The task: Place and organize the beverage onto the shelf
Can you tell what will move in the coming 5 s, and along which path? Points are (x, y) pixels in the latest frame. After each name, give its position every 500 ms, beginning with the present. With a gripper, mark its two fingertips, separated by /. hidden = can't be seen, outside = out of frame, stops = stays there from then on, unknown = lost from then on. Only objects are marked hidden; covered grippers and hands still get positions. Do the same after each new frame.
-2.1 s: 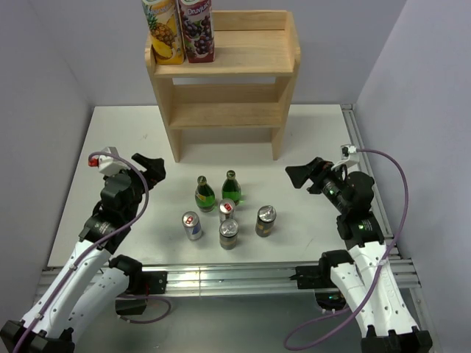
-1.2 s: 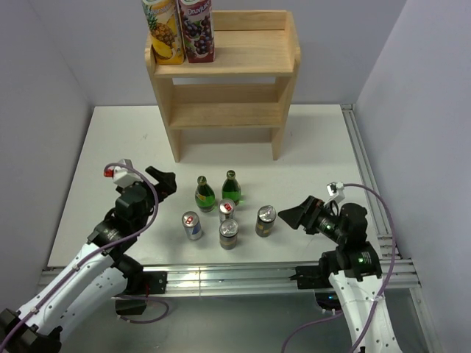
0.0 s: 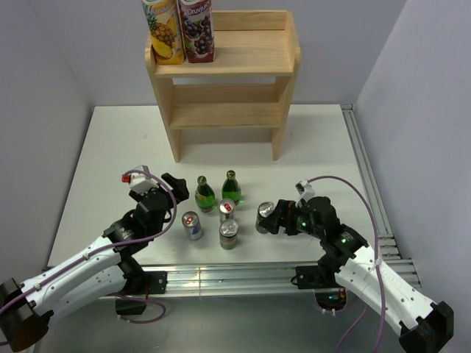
black can with yellow band: (264, 218) (263, 213) (263, 209) (266, 204) (266, 200) (266, 193) (264, 175) (263, 122) (270, 67) (275, 38) (272, 36)
robot's left gripper: (162, 190)/(183, 180) (161, 191)/(183, 181) (159, 194)/(180, 184) (151, 196)/(171, 185) stops
robot's right gripper: (260, 223)/(277, 223) (252, 219)/(271, 218) (249, 211)/(271, 210) (254, 203)/(276, 204) (250, 196)/(271, 197) (249, 188)/(265, 189) (252, 173)/(270, 175) (253, 114)/(273, 115) (252, 62)/(275, 63) (258, 29)/(282, 30) (266, 34)/(288, 35)

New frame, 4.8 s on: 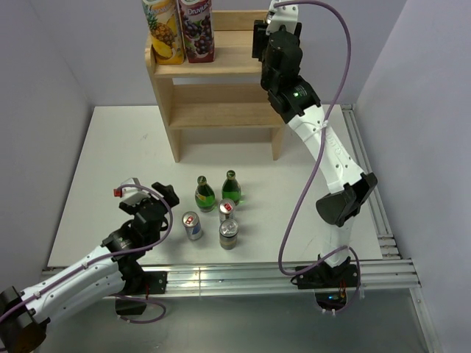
black can with yellow band: (273, 35) (270, 36) (267, 37) (267, 37) (269, 35) (272, 32) (277, 29) stops
robot's right gripper: (263, 35)/(285, 36) (261, 33)/(290, 36) (259, 34)/(289, 37) (261, 32)/(291, 37) (263, 29)/(292, 35) (265, 25)/(294, 32) (264, 29)/(292, 37) (263, 33)/(292, 40) (265, 49)/(294, 56) (271, 106)/(300, 111) (242, 210)/(264, 202)

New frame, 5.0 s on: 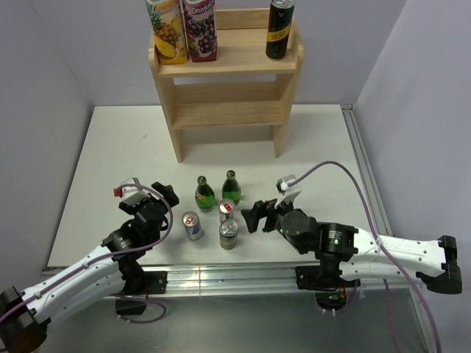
black can with yellow band: (229, 234) (229, 234) (229, 234) (228, 233) (234, 229) (238, 230) (234, 224) hidden hidden hidden (246, 44)
robot's right gripper: (242, 211)/(264, 203) (226, 254)/(248, 240) (217, 248)/(240, 237) (217, 234)/(242, 229) (223, 227)/(241, 226) (228, 227)/(245, 226) (220, 217)/(240, 216) (213, 167)/(236, 165) (211, 132)/(233, 123) (241, 69)/(265, 66) (234, 55)/(256, 52)

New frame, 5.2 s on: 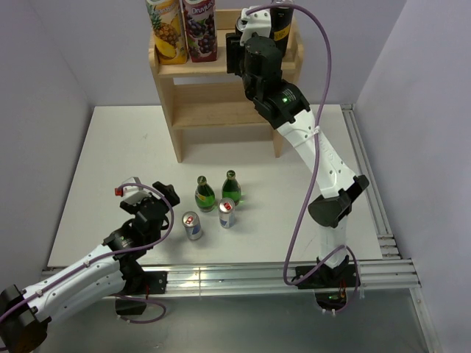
black can with yellow band: (246, 44) (248, 41) (251, 38) (251, 35) stops
robot's right gripper: (233, 50)/(256, 48) (236, 42)/(258, 42) (234, 41)/(264, 42) (232, 42)/(261, 44) (231, 44)/(259, 45) (232, 45)/(261, 47) (240, 60)/(269, 62) (226, 145)/(254, 141) (231, 208)/(255, 202) (223, 224)/(245, 218) (216, 210)/(237, 207)

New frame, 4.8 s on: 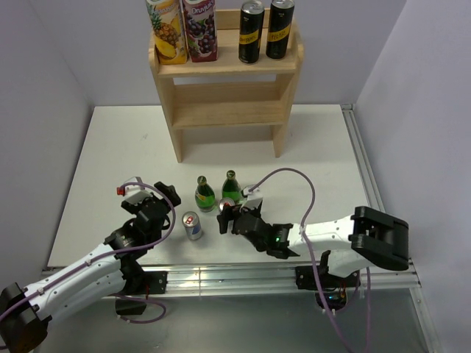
silver and blue can: (227, 213) (229, 205) (235, 206) (251, 153) (262, 114) (264, 100) (265, 99) (272, 97) stops
robot's right gripper: (218, 216)/(240, 211) (216, 208)/(231, 205) (223, 210)/(239, 206) (235, 152)/(253, 152) (251, 115)/(268, 117) (253, 105)/(269, 106) (257, 101)/(273, 103) (265, 98)/(281, 102) (260, 100)/(284, 106) (260, 113)/(285, 120) (252, 146)/(280, 151)

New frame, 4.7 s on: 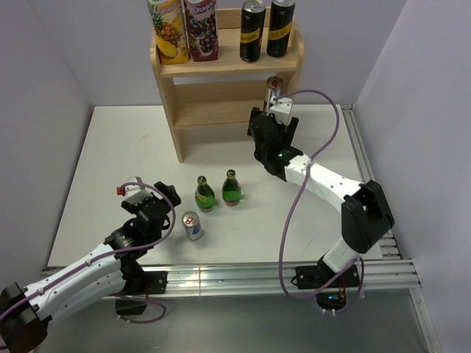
robot's right gripper: (260, 122)/(285, 128) (235, 175)/(263, 175) (201, 252)/(222, 235) (182, 245)/(203, 231) (176, 225)/(194, 215) (184, 220)/(199, 213) (195, 183)/(214, 178) (228, 114)/(246, 114) (234, 105)/(250, 105) (242, 96)/(259, 97) (243, 88)/(259, 90)

